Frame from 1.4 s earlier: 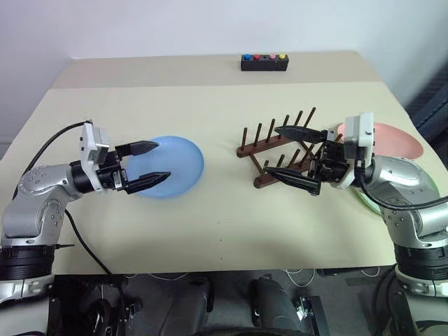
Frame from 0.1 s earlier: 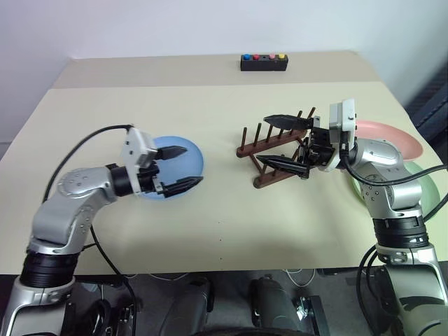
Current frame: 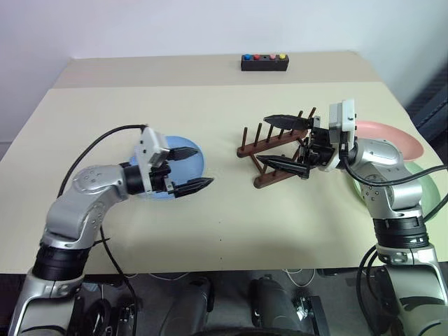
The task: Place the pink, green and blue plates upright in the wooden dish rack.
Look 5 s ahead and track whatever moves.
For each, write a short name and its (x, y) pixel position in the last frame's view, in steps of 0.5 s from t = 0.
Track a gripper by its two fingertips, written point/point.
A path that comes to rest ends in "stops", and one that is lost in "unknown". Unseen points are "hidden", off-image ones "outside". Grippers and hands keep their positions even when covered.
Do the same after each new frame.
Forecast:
wooden dish rack: (288, 149) (288, 149) (288, 149) (288, 149) (290, 146) (283, 149) (285, 159) (283, 160) (281, 159) (280, 156) (275, 144)
left gripper: (199, 150)/(214, 179) (219, 161)/(233, 183) (239, 172)/(251, 187) (254, 183)/(266, 193) (260, 180)/(266, 186) (244, 173)/(250, 182) (240, 178)/(245, 189) (233, 152)/(240, 166) (235, 157)/(240, 166) (237, 195)/(240, 198) (238, 174)/(241, 177)
right gripper: (263, 119)/(255, 157) (276, 121)/(265, 158) (289, 122)/(275, 159) (297, 123)/(281, 160) (297, 122)/(281, 160) (318, 124)/(304, 163) (318, 128)/(305, 167) (306, 139)/(297, 166) (295, 165)/(292, 175) (288, 193)/(288, 196) (284, 171)/(284, 174)

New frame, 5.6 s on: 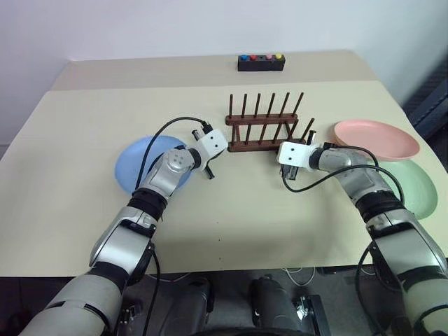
pink plate: (377, 140) (377, 140) (376, 139) (376, 139) (373, 136) (378, 112) (374, 27) (349, 47) (324, 68) (305, 94) (305, 94)
left gripper: (223, 146)/(226, 148) (219, 138)/(222, 141) (214, 142)/(217, 153) (208, 149)/(212, 170) (209, 152)/(213, 181) (208, 145)/(214, 176) (206, 140)/(213, 173) (205, 141)/(212, 174) (203, 142)/(211, 175) (202, 143)/(211, 176) (203, 146)/(211, 179)
right gripper: (277, 148)/(277, 150) (268, 149)/(267, 151) (299, 146)/(294, 155) (339, 143)/(327, 159) (363, 146)/(357, 155) (368, 113)/(364, 118) (378, 8)/(380, 13) (355, 31)/(358, 35) (333, 53)/(336, 57) (318, 69)/(322, 69) (341, 71)/(340, 77)

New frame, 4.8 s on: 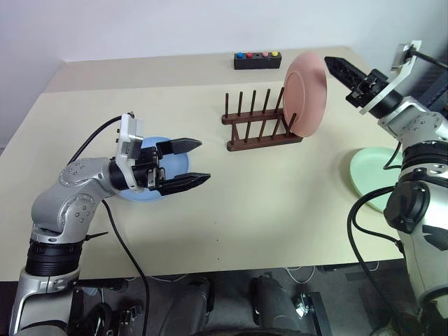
green plate: (394, 183) (394, 183) (394, 183) (393, 176) (357, 102) (321, 27) (292, 42) (284, 62) (275, 82) (274, 93) (273, 97)
left gripper: (202, 143)/(211, 176) (205, 150)/(211, 185) (221, 155)/(224, 193) (223, 154)/(226, 191) (218, 150)/(223, 186) (213, 145)/(220, 180) (209, 142)/(218, 176) stops
right gripper: (324, 58)/(328, 57) (365, 91)/(358, 106) (367, 195)/(355, 220) (377, 192)/(373, 197) (361, 105)/(359, 108) (344, 17)/(346, 18) (307, 31)/(311, 31) (293, 54)/(297, 53) (279, 76)/(283, 75) (274, 86)/(286, 75) (281, 80)/(298, 62)

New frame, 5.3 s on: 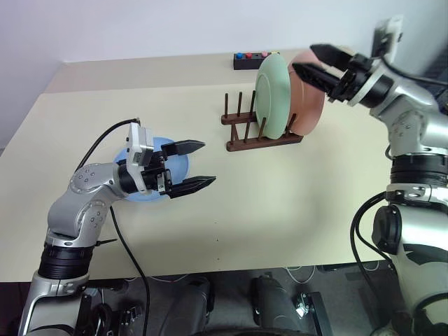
blue plate: (150, 169) (149, 169) (150, 169) (150, 169) (150, 152) (135, 82) (147, 55) (181, 59) (192, 47) (213, 36) (233, 25)
left gripper: (205, 144)/(216, 178) (138, 123)/(153, 138) (114, 158)/(102, 162) (124, 163)/(105, 167) (123, 154)/(114, 157) (106, 102)/(104, 107) (124, 93)/(122, 98) (151, 94)/(150, 98) (161, 90)/(160, 96) (150, 102)/(163, 116) (139, 113)/(166, 135)
right gripper: (292, 64)/(309, 46) (275, 153)/(274, 110) (269, 151)/(268, 109) (266, 147)/(267, 107) (264, 144)/(268, 104) (239, 133)/(248, 89) (199, 135)/(193, 94) (190, 124)/(182, 95) (195, 102)/(192, 97) (219, 51)/(219, 49) (244, 0)/(246, 0)

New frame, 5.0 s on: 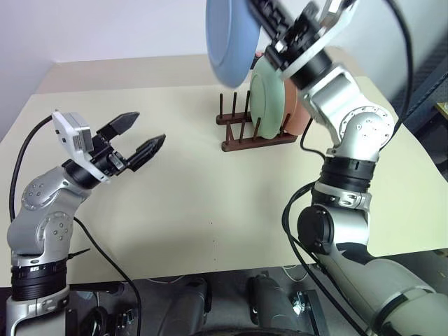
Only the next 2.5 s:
blue plate: (233, 25) (228, 56) (230, 75) (233, 93) (235, 99) (241, 100)
left gripper: (139, 113)/(166, 135) (150, 131)/(172, 157) (155, 138)/(175, 166) (159, 140)/(178, 169) (158, 139)/(177, 168) (158, 142)/(175, 171)
right gripper: (244, 0)/(246, 0) (232, 26)/(235, 26) (229, 53)/(232, 52) (227, 59)/(232, 58) (229, 61)/(236, 54) (253, 114)/(267, 82)

